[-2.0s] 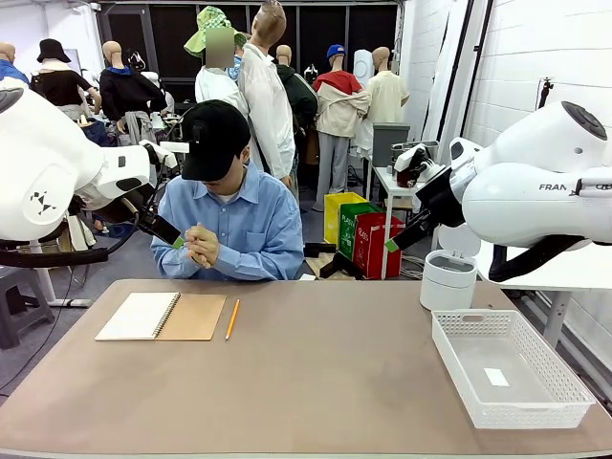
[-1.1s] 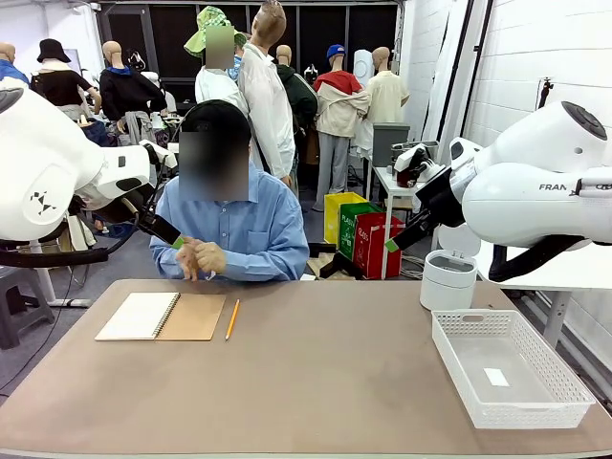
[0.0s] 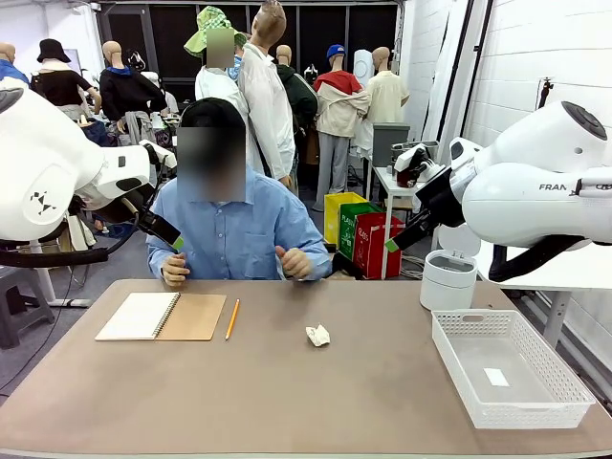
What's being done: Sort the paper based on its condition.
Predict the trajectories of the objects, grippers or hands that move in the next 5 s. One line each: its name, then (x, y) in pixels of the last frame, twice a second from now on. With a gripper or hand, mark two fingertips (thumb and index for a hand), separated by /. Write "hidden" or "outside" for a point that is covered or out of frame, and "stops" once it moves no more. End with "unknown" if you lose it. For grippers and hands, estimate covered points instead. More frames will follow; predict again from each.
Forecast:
orange pencil: (232, 319) (232, 319) (232, 319) (212, 300) (151, 278) (133, 298) (129, 304) stops
hand on the left: (183, 256)/(189, 272) (194, 259)/(195, 270) (197, 260)/(196, 269) (185, 269)/(180, 279) (154, 279)/(151, 290) (144, 310)/(148, 319) (141, 317)/(146, 327) stops
hand on the right: (277, 248)/(284, 267) (250, 270)/(257, 281) (238, 289)/(254, 295) (218, 286)/(222, 299) (177, 265)/(175, 283) (174, 293)/(157, 318) (172, 296)/(151, 328) stops
robot's right gripper: (412, 227)/(389, 246) (411, 229)/(387, 249) (395, 241)/(373, 261) (375, 259)/(354, 280) (372, 267)/(351, 287) (371, 267)/(350, 288) (348, 284)/(326, 301) (334, 298)/(312, 314) (328, 313)/(307, 329) (328, 313)/(306, 329) (326, 321)/(305, 337)

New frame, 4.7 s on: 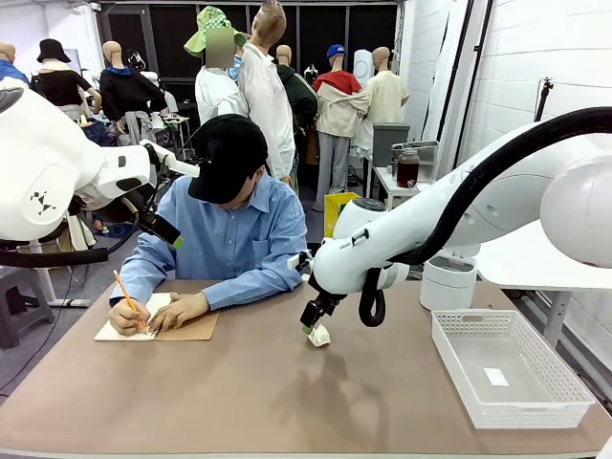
crumpled white paper ball: (318, 336) (318, 336) (318, 336) (319, 337) (319, 337) (329, 330) (344, 318) (367, 302) (408, 277) (413, 273) (427, 261)
orange pencil: (130, 302) (126, 304) (124, 304) (124, 303) (124, 302) (122, 302) (119, 302) stops
hand on the left: (141, 317)/(145, 326) (137, 317)/(142, 326) (135, 317)/(140, 326) (135, 317)/(139, 327) (134, 317)/(138, 327) (132, 318)/(137, 327) (130, 319)/(135, 326) stops
robot's right gripper: (327, 315)/(306, 331) (326, 323)/(305, 339) (326, 327)/(306, 342) (324, 330)/(306, 343) (322, 334)/(309, 344) (320, 335)/(310, 342) (320, 332)/(315, 335) (371, 300)/(366, 302) (410, 276)/(404, 278) (410, 276)/(403, 277) (427, 264)/(420, 266)

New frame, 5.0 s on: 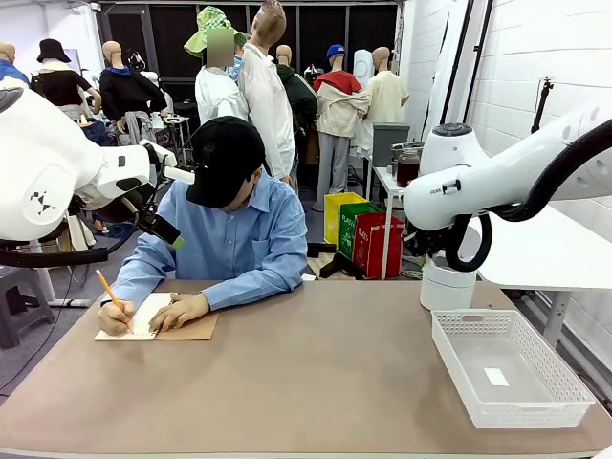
crumpled white paper ball: (427, 261) (438, 254) (449, 250) (449, 254) (448, 256) (448, 257) hidden hidden hidden hidden hidden
orange pencil: (115, 302) (112, 303) (112, 303) (111, 303) (110, 302) (109, 302) (107, 303) stops
hand on the left: (126, 319)/(130, 326) (125, 320)/(129, 325) (125, 320)/(129, 325) (123, 320)/(127, 325) (122, 320)/(126, 325) (121, 320)/(125, 325) (120, 320)/(124, 325) (116, 320)/(121, 325) stops
robot's right gripper: (427, 264)/(420, 266) (441, 255)/(434, 256) (453, 249)/(446, 251) (453, 254)/(446, 256) (452, 256)/(445, 258) (451, 259)/(444, 261) (460, 258)/(438, 263) (464, 248)/(431, 253) (455, 243)/(422, 247) stops

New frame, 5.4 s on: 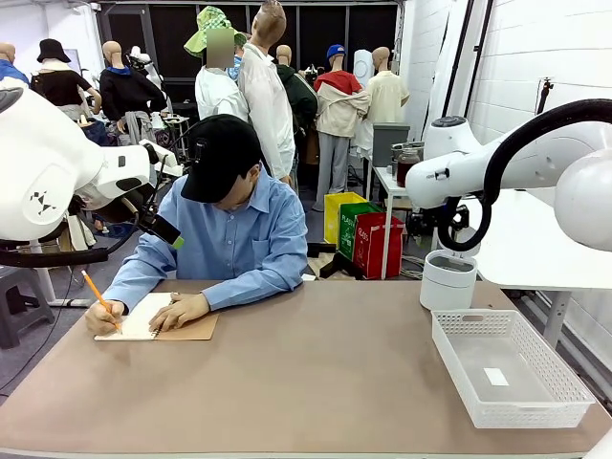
hand on the left: (114, 320)/(119, 325) (109, 320)/(115, 325) (109, 320)/(114, 325) (108, 320)/(114, 325) (108, 320)/(114, 325) (107, 320)/(112, 325) (106, 320)/(111, 325) (103, 320)/(108, 325) stops
robot's right gripper: (451, 239)/(418, 244) (403, 230)/(372, 235) (385, 233)/(356, 245) (377, 232)/(351, 248) (389, 232)/(365, 246) stops

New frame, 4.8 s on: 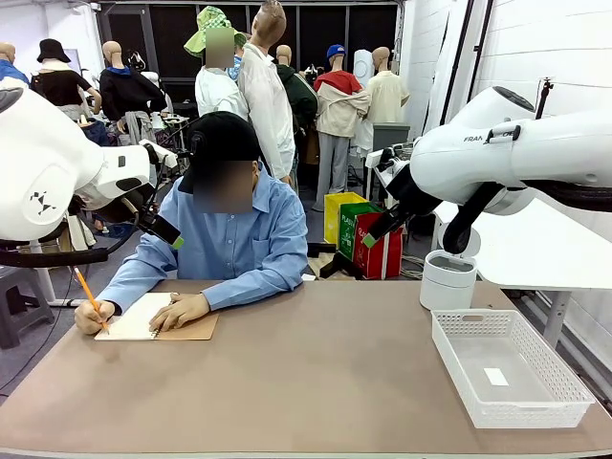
orange pencil: (92, 301) (92, 301) (92, 301) (90, 301) (90, 300) (89, 300) (97, 304) (136, 302) (192, 311) (229, 323) (229, 324)
hand on the left: (100, 320)/(105, 325) (100, 320)/(105, 325) (100, 320)/(105, 325) (98, 320)/(102, 325) (97, 320)/(102, 325) (96, 320)/(101, 325) (94, 313)/(87, 321) (134, 306)/(126, 310) (152, 313)/(142, 318) (148, 324)/(140, 331) (148, 321)/(144, 332)
hand on the right: (172, 296)/(150, 330) (172, 296)/(150, 330) (172, 296)/(150, 330) (172, 296)/(150, 330) (172, 296)/(150, 330) (172, 296)/(150, 330) (172, 296)/(150, 330) (171, 294)/(166, 311) (197, 305)/(203, 310) (221, 316)/(234, 319) (197, 311)/(203, 325)

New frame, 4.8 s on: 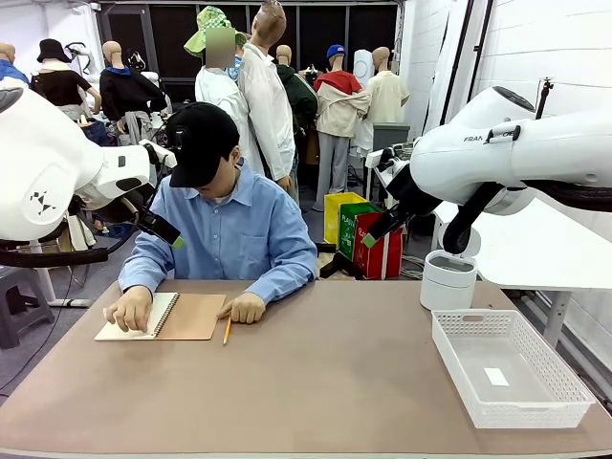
white notebook page: (137, 316) (140, 313) (157, 299) (179, 275) (164, 281) (178, 261) (200, 260) (179, 256) (199, 250) (206, 250) (210, 252)
hand on the left: (146, 324)/(144, 331) (155, 315)/(150, 329) (186, 303)/(176, 308) (212, 269)/(206, 278) (187, 276)/(169, 286) (196, 260)/(188, 265) (211, 253)/(206, 263) (178, 256)/(170, 249) (191, 248)/(188, 264) (197, 245)/(195, 266) (203, 243)/(200, 265)
hand on the right: (218, 317)/(235, 320) (176, 307)/(168, 330) (172, 318)/(158, 338) (172, 318)/(158, 338) (172, 318)/(158, 338) (172, 318)/(158, 338) (172, 318)/(158, 338) (172, 285)/(169, 303) (191, 254)/(188, 262) (199, 246)/(191, 252) (204, 244)/(191, 251)

